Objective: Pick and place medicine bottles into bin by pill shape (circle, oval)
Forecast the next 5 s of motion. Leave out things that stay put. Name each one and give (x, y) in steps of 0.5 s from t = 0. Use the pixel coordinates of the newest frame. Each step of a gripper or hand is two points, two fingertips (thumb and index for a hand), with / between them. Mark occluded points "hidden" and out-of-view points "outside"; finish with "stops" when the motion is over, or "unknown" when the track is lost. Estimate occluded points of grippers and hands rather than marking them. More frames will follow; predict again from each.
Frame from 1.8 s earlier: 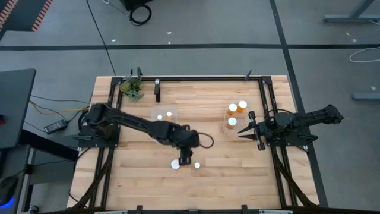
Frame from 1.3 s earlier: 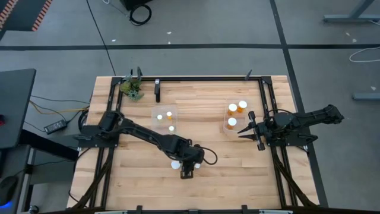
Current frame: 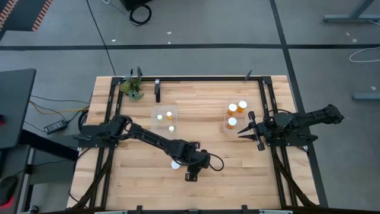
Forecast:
robot's left gripper: (198, 163)/(198, 168) (196, 153)/(196, 158) (187, 139)/(187, 145) (180, 132)/(180, 137) (172, 126)/(172, 131) (166, 124)/(167, 129) (164, 127)/(166, 131) (164, 128)/(167, 132) (163, 125)/(167, 132) (173, 135)/(173, 142) (169, 161)/(169, 167)

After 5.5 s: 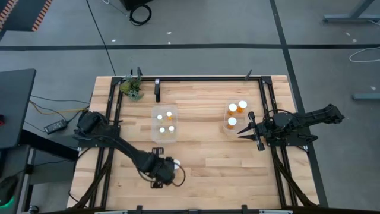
large white-capped pill bottle: (176, 164) (176, 164) (177, 164) (182, 162) (189, 161) (194, 162) (200, 164) (204, 164) hidden hidden hidden
robot's left gripper: (163, 166)/(163, 170) (169, 164)/(170, 168) (173, 165)/(173, 168) (178, 162)/(178, 165) (183, 161)/(184, 164) (189, 163)/(189, 166) (195, 163)/(195, 165) (200, 162)/(200, 164) (196, 163)/(196, 164) (181, 152)/(181, 153) (180, 152)/(180, 152)
robot's right gripper: (238, 137)/(237, 134) (238, 137)/(237, 134) (240, 131)/(239, 128) (229, 135)/(228, 132) (215, 143)/(214, 139) (212, 153)/(210, 144) (210, 163)/(207, 151) (207, 166)/(204, 153) (205, 170)/(202, 157) (202, 172)/(199, 159) (200, 172)/(197, 159)

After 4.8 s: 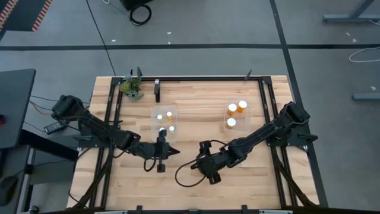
robot's right gripper: (201, 172)/(197, 158) (201, 172)/(197, 159) (200, 174)/(197, 161) (203, 170)/(200, 158) (205, 167)/(202, 158) (206, 159)/(204, 150) (213, 145)/(211, 135) (227, 127)/(229, 119) (238, 116)/(241, 109) (237, 116)/(242, 109) (238, 117)/(244, 112)

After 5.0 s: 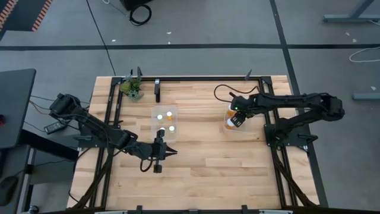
robot's left gripper: (177, 152)/(177, 153) (177, 152)/(177, 153) (177, 152)/(177, 154) (178, 140)/(178, 140) (177, 136)/(177, 136) (175, 127)/(175, 127) (171, 120)/(171, 121) (159, 117)/(159, 117) (150, 125)/(150, 125) stops
robot's right gripper: (238, 117)/(244, 112) (236, 118)/(241, 113) (236, 116)/(242, 110) (234, 111)/(239, 104) (236, 118)/(237, 110) (239, 126)/(238, 118) (237, 130)/(235, 121) stops

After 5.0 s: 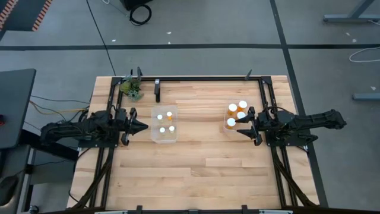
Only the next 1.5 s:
human hand: outside (0, 201)/(3, 189) (0, 195)/(4, 183) (0, 189)/(5, 177)

